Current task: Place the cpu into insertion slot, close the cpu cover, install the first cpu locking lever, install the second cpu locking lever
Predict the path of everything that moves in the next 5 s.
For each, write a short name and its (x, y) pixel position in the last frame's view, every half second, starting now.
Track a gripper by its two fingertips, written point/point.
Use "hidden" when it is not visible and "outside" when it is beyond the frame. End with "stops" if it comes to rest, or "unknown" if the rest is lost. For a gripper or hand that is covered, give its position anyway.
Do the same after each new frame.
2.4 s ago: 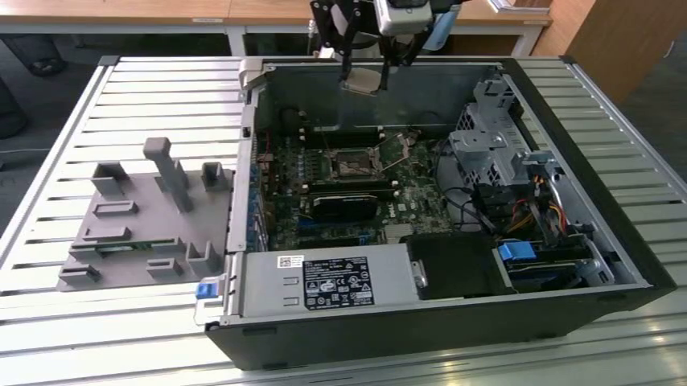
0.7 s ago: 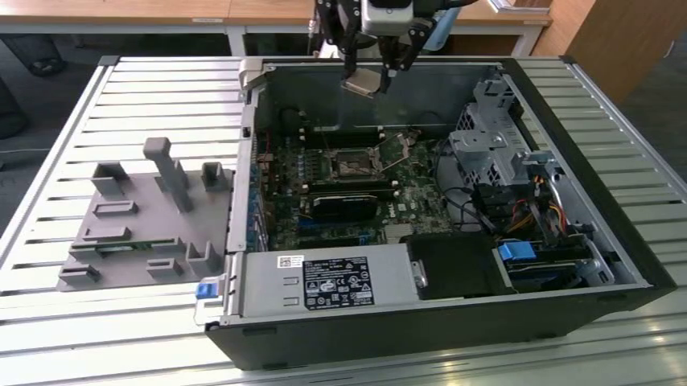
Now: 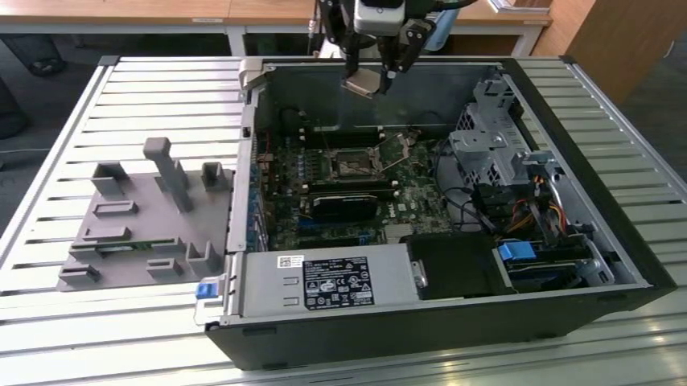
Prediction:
gripper: (385, 111)/(355, 99) (385, 112)/(356, 98) (385, 113)/(357, 98) (385, 114)/(358, 98) (385, 116)/(360, 98) (384, 117)/(362, 98) (384, 118)/(363, 98) (383, 119)/(365, 99) stops

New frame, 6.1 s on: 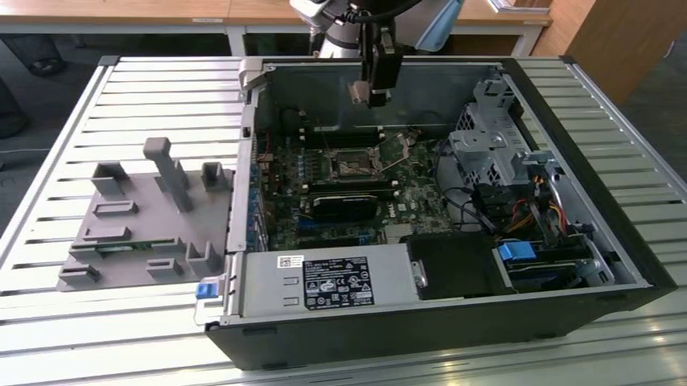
square silver CPU: (367, 91) (366, 93) (365, 94) (364, 99) (363, 104) (362, 108) (361, 112) (361, 116) (360, 119) stops
gripper: (378, 127)/(371, 105) (376, 126)/(369, 104) (375, 129)/(368, 107) (374, 132)/(367, 111) (373, 137)/(367, 116) (373, 141)/(366, 121) (372, 145)/(365, 125) (371, 148)/(365, 127) (371, 150)/(364, 129) stops

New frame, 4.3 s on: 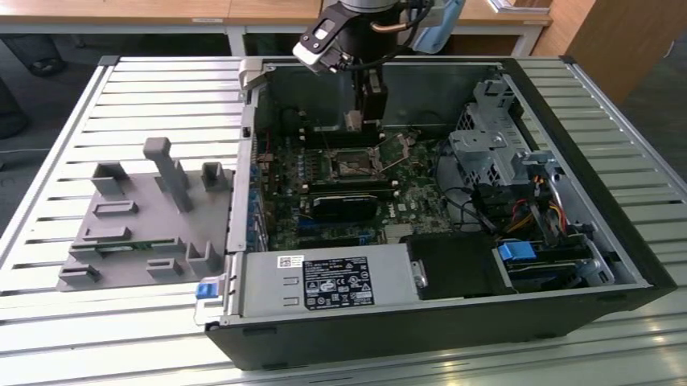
square silver CPU: (360, 120) (360, 123) (360, 126) (359, 129) (359, 131) (359, 133) (357, 136) (357, 139) (356, 143) stops
gripper: (370, 151)/(364, 131) (370, 153)/(364, 133) (370, 156)/(364, 136) (370, 159)/(364, 139) (369, 161)/(363, 141) (369, 162)/(363, 142) (369, 165)/(362, 145) (368, 169)/(362, 149) (367, 172)/(361, 152) (365, 175)/(360, 155) (364, 177)/(359, 157)

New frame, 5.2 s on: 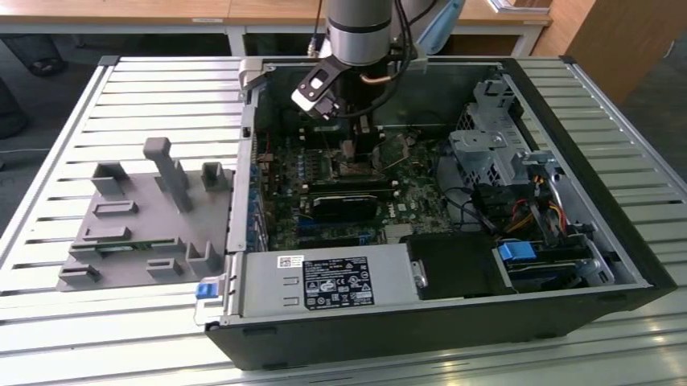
square silver CPU: (355, 149) (355, 152) (354, 155) (354, 158) stops

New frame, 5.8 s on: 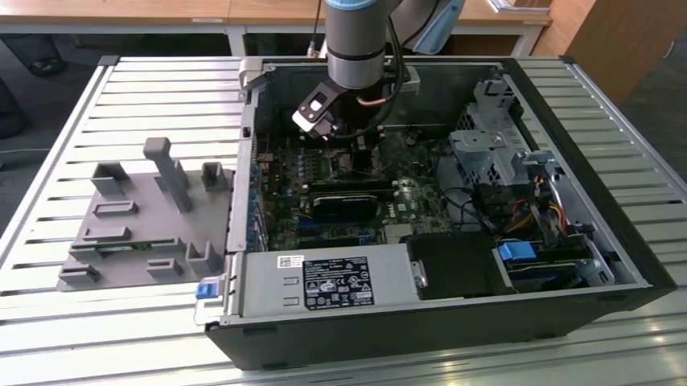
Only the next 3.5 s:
gripper: (362, 191)/(356, 169) (362, 190)/(356, 168) (362, 187)/(356, 165) (361, 181)/(358, 170) (360, 177)/(359, 173) stops

